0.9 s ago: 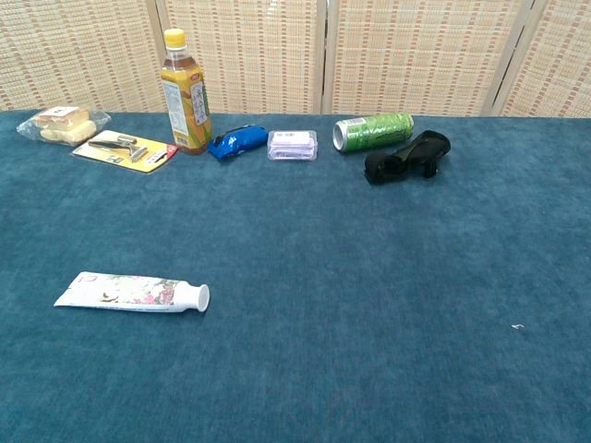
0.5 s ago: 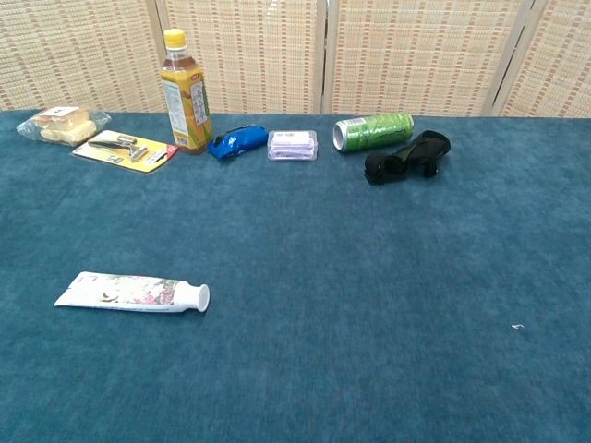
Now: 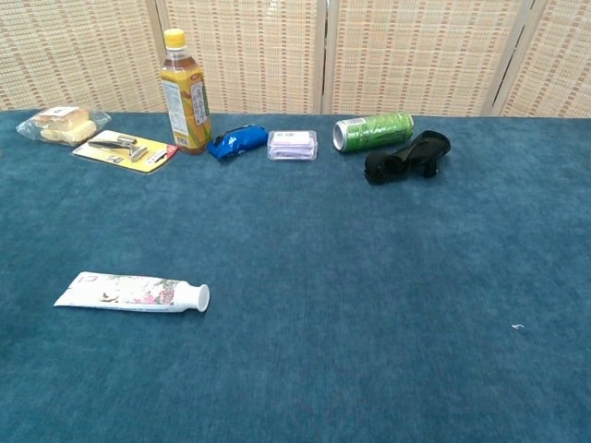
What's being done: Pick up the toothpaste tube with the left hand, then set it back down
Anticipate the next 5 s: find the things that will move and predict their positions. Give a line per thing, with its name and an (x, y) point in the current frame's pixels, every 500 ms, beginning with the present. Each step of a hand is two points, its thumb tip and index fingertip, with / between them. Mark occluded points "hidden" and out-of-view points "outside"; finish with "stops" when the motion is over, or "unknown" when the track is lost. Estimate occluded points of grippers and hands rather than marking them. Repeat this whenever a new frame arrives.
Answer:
white floral toothpaste tube: (132, 293) (132, 293) (132, 293) (133, 294) (133, 294) (133, 294) (133, 288) (110, 273) (94, 221) (115, 172) (155, 151)
left robot hand: outside (66, 278)/(116, 228) (91, 305)/(133, 263) (119, 320)/(154, 277) (136, 314)/(165, 277) (143, 315)/(170, 279) (140, 307)/(162, 274) (123, 284)/(134, 256) (114, 231)/(120, 201) (140, 182)/(147, 148) (180, 161)/(189, 123)
right robot hand: outside outside outside outside outside outside outside outside (589, 162)/(582, 44) (533, 169)/(474, 63) (427, 181)/(337, 84)

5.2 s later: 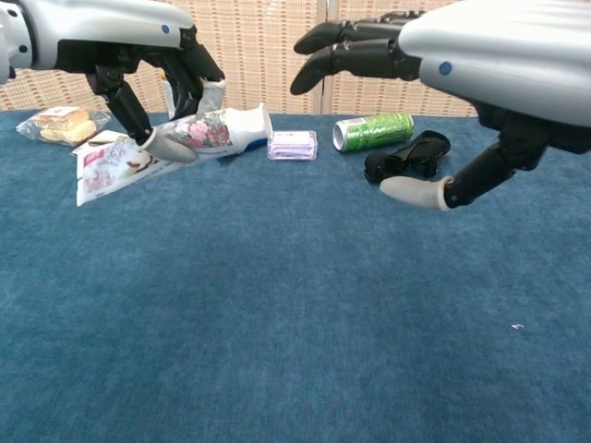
white floral toothpaste tube: (171, 147) (176, 146) (169, 144) (159, 140) (155, 138) (153, 142) (138, 158) (105, 181) (90, 201) (122, 230) (122, 230)
left robot hand: (196, 158)/(205, 118) (202, 154)/(212, 116) (202, 152)/(211, 114) (198, 150)/(207, 113) (199, 150)/(206, 114) (196, 152)/(203, 116) (164, 167)/(173, 133) (116, 188)/(128, 159) (79, 187)/(105, 155) (54, 170)/(108, 121) outside
right robot hand: (382, 186)/(294, 90) (349, 196)/(265, 110) (344, 200)/(263, 119) (351, 200)/(277, 126) (355, 201)/(287, 132) (358, 196)/(288, 122) (425, 155)/(351, 68) (537, 102)/(473, 4) (575, 97)/(526, 0) outside outside

